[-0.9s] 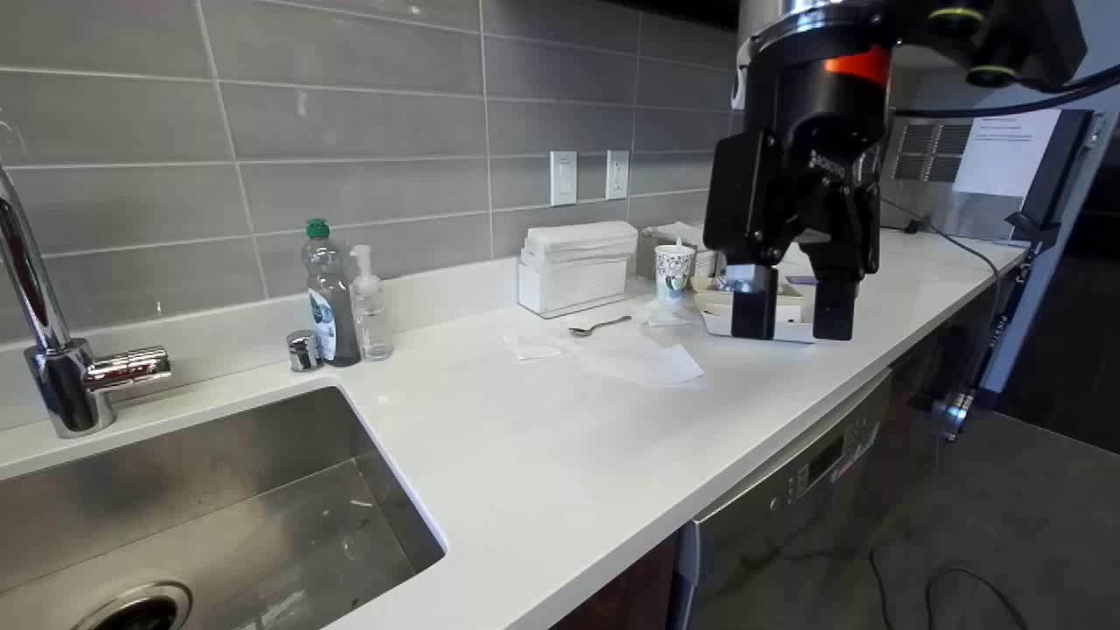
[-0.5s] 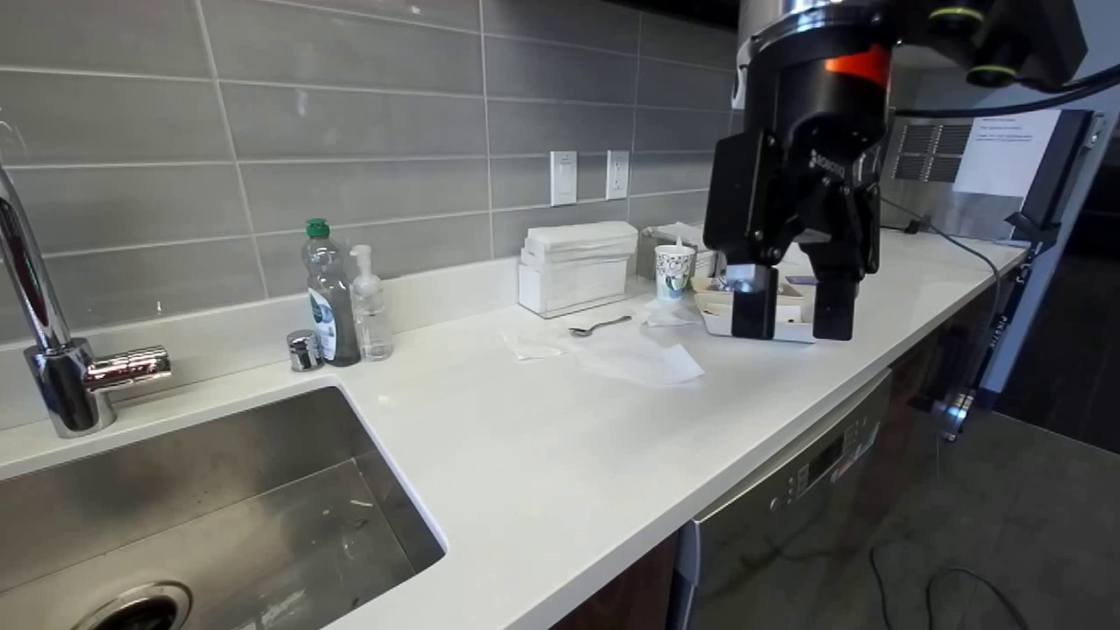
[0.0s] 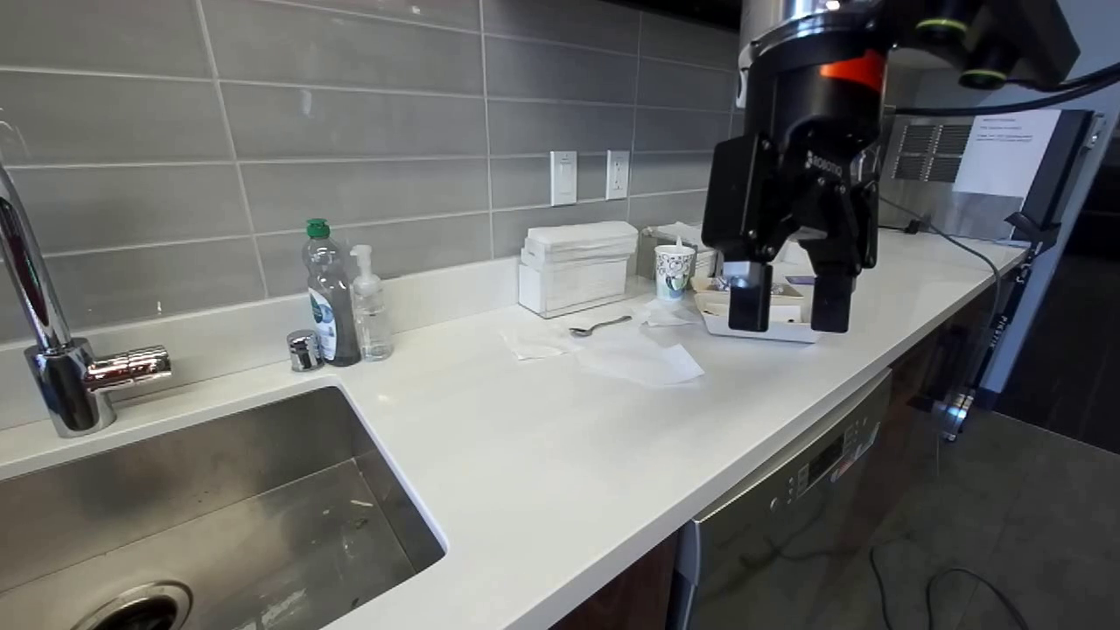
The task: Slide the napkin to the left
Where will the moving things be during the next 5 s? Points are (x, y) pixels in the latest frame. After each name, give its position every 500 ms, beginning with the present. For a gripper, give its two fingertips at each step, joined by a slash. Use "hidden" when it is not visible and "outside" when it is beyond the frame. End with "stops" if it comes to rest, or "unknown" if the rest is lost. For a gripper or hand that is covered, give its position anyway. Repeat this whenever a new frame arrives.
gripper: (824, 329)/(751, 329) (798, 306)/(731, 312) (769, 313)/(713, 325) (731, 318)/(677, 326) (715, 323)/(664, 329) (713, 323)/(662, 329) (711, 326)/(660, 329) (692, 343)/(647, 345) (668, 360)/(640, 362) (654, 365)/(631, 368) (645, 366)/(643, 366)

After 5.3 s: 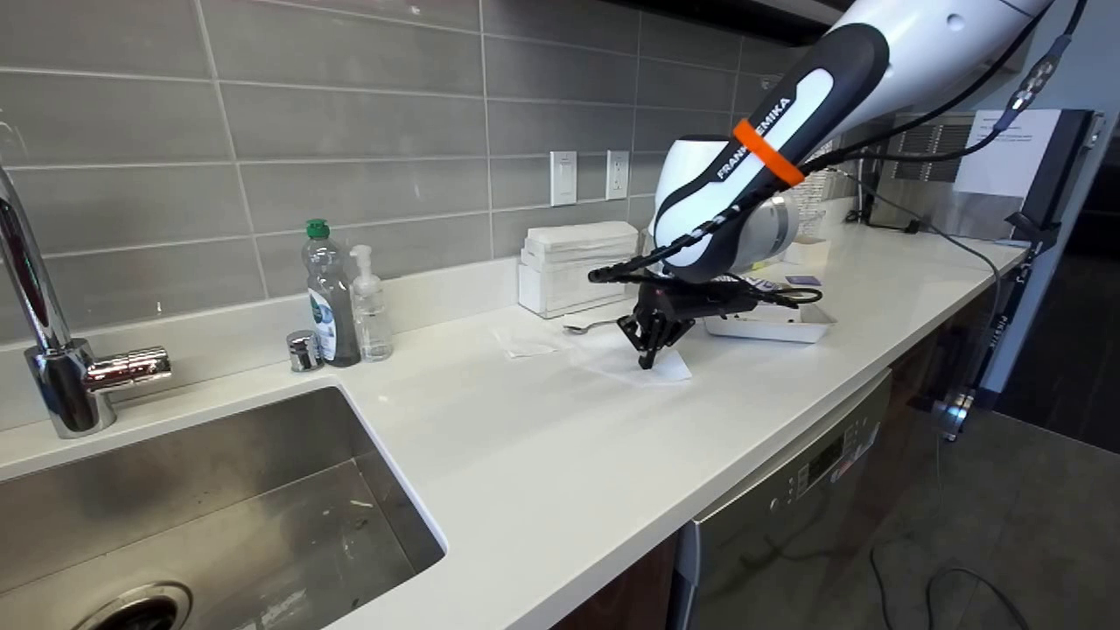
white napkin: (625, 355) (623, 355) (618, 355) (616, 355) (617, 355) (621, 368) (624, 379) (617, 390) (598, 408) (577, 428) (568, 439)
metal spoon: (593, 326) (592, 325) (590, 324) (590, 324) (592, 325) (595, 337) (598, 347) (595, 355) (586, 368) (575, 382) (572, 389)
gripper: (645, 366)/(644, 366) (652, 363)/(639, 366) (643, 360)/(621, 364) (638, 360)/(620, 363) (630, 362)/(630, 362) (636, 378)/(636, 378) (642, 395)/(642, 396) (638, 399)/(638, 400) (610, 423)/(610, 424) (586, 444)/(586, 444) (581, 453)/(571, 457)

